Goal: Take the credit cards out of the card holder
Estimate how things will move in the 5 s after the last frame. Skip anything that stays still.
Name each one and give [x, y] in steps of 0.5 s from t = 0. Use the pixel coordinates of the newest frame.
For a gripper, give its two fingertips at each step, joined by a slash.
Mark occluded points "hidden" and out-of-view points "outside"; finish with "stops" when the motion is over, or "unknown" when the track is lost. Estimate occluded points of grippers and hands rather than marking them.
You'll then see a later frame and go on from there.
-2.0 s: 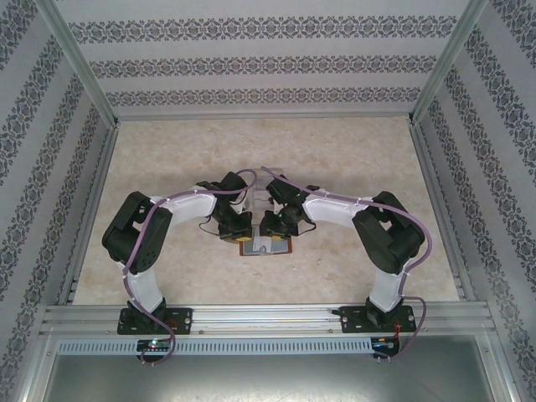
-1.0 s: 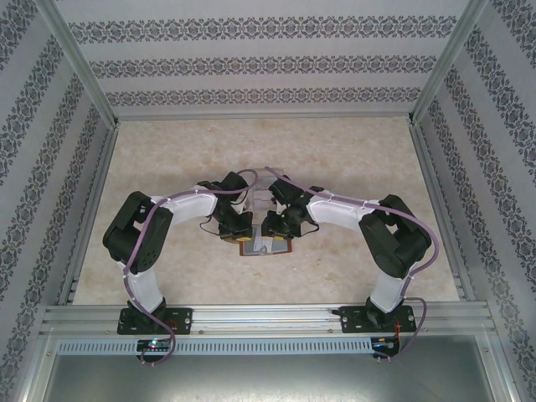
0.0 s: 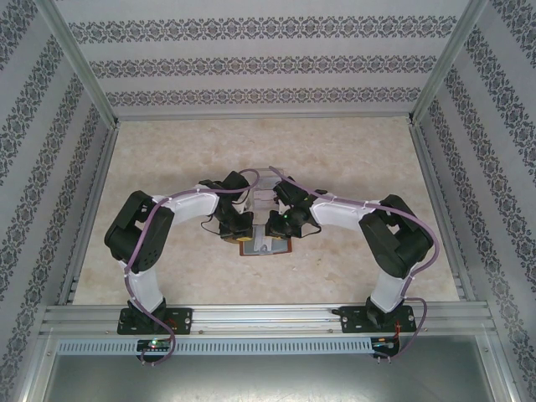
white patterned credit card: [263, 240] [269, 237] [272, 235] [271, 237] [271, 238] [275, 234] [278, 225] [279, 210] [277, 192] [272, 181] [271, 183]
robot's left gripper: [249, 240]/[249, 240] [249, 240]/[249, 240] [249, 240]/[249, 240] [249, 240]/[249, 240] [249, 240]/[249, 240] [249, 239]/[249, 239] [243, 236]/[243, 236] [235, 231]/[235, 231] [226, 233]/[227, 233] [224, 234]/[224, 234] [222, 236]/[222, 236]
robot's right gripper: [269, 235]/[271, 236] [276, 232]/[278, 232] [275, 229]/[276, 229] [271, 232]/[275, 232] [272, 235]/[274, 235] [274, 231]/[274, 231] [280, 223]/[280, 223] [279, 210]/[279, 210] [279, 192]/[279, 192] [273, 178]/[273, 178] [272, 184]/[272, 183]

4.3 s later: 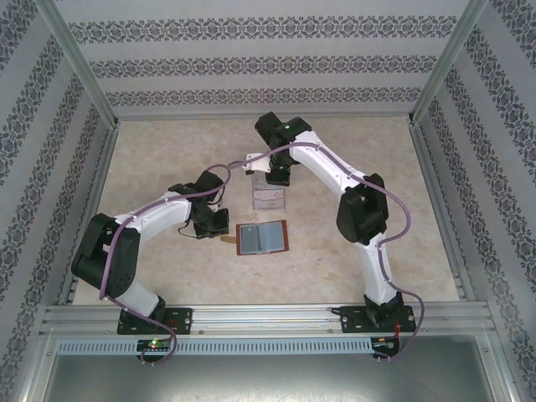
robot's right gripper: [275, 181]/[275, 181] [272, 181]/[272, 180] [272, 189]/[272, 186] [274, 181]/[274, 175] [275, 176]/[277, 169] [273, 177]/[275, 176] [265, 201]/[268, 202] [256, 221]/[258, 221] [244, 235]/[248, 235] [244, 238]/[251, 239] [252, 238]/[263, 237]

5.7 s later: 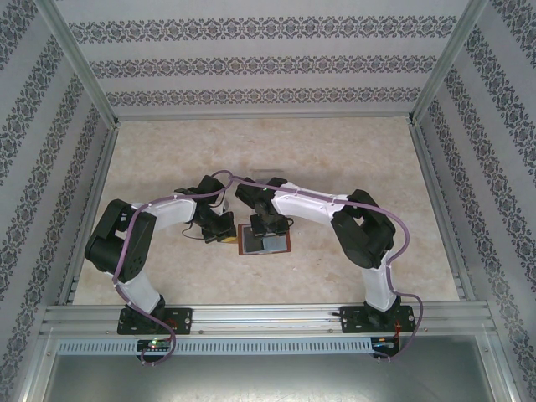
robot's left gripper: [234, 238]/[234, 238] [234, 238]/[234, 238] [235, 238]/[235, 238] [235, 239]/[236, 238] [236, 238]/[236, 238] [239, 233]/[239, 233] [248, 236]/[248, 236] [249, 235]/[250, 235] [252, 237]/[252, 237] [255, 238]/[255, 238] [258, 239]/[258, 239]
robot's right gripper: [262, 237]/[276, 235] [266, 231]/[268, 231] [275, 234]/[275, 234] [280, 237]/[282, 237] [282, 238]/[290, 237] [278, 231]/[285, 230] [261, 232]/[264, 232] [271, 237]/[273, 237] [273, 235]/[278, 235] [268, 234]/[273, 235] [270, 236]/[273, 237]

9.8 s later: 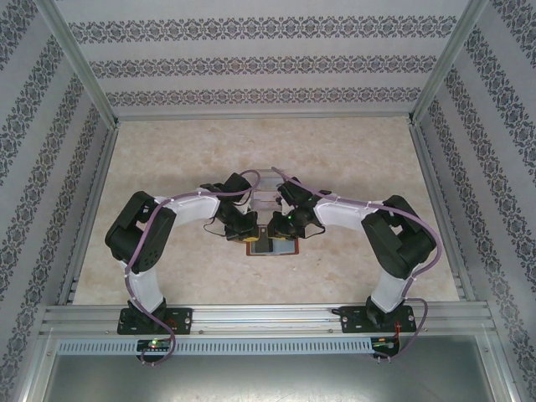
black credit card: [264, 240] [263, 240] [263, 240] [275, 239] [275, 238] [275, 238] [275, 236] [276, 233] [277, 229] [280, 225] [282, 217]
robot's right gripper: [270, 236]/[275, 237] [269, 238]/[271, 238] [272, 237]/[272, 237] [282, 236]/[282, 236] [287, 234]/[287, 234] [285, 234]/[285, 234] [274, 236]/[277, 237] [275, 237]/[276, 237] [278, 229]/[278, 229] [280, 226]/[280, 226] [287, 220]/[287, 219]

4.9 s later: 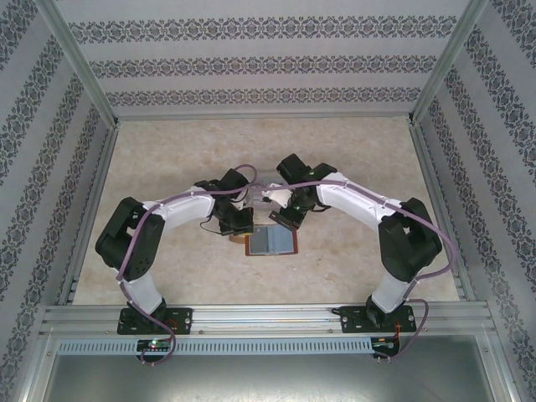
black credit card: [283, 220] [279, 203] [275, 186] [271, 169] [270, 175] stops
robot's left gripper: [250, 233]/[250, 233] [240, 235]/[240, 235] [237, 236]/[237, 236] [234, 234]/[234, 234] [232, 233]/[233, 233] [232, 235]/[232, 235] [233, 236]/[233, 236] [234, 236]/[234, 236] [238, 234]/[238, 234] [244, 233]/[244, 233] [246, 236]/[246, 236]
robot's right gripper: [285, 221]/[285, 220] [284, 207]/[284, 206] [282, 180]/[282, 180] [273, 169]/[273, 168] [271, 174]/[271, 174] [272, 177]/[272, 173] [270, 166]/[270, 161] [271, 162]/[272, 157] [267, 172]/[269, 170] [261, 197]/[261, 196] [260, 224]/[260, 224]

